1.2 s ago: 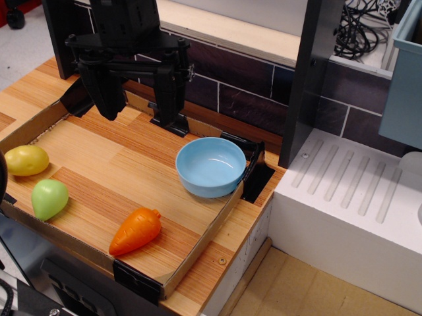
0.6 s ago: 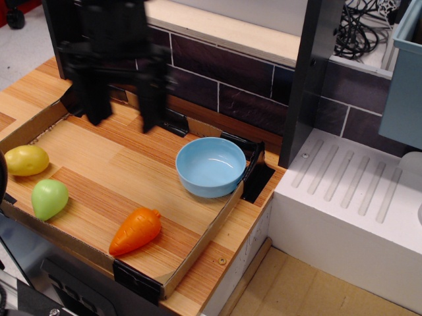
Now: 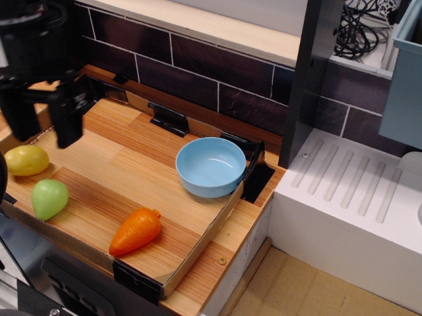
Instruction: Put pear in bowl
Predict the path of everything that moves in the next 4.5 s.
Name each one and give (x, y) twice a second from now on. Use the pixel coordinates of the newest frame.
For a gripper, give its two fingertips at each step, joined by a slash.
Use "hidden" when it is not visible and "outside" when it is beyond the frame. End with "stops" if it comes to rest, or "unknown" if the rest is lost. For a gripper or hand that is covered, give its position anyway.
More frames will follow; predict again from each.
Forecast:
green toy pear: (49, 199) (49, 199) (47, 198) (42, 194) (59, 136) (130, 85) (178, 101) (201, 139) (205, 163) (200, 159)
yellow toy potato: (26, 161) (26, 161) hidden (29, 157) (26, 165) (26, 173) (26, 169) (26, 171) (26, 172) (26, 167)
black robot gripper: (24, 140)/(66, 146) (19, 169)/(58, 176) (23, 191)/(64, 199) (25, 193)/(64, 200) (42, 142)/(84, 138) (111, 94)/(153, 86) (159, 111)/(199, 101) (178, 137)/(222, 128) (170, 133)/(221, 123) (151, 98)/(206, 85)

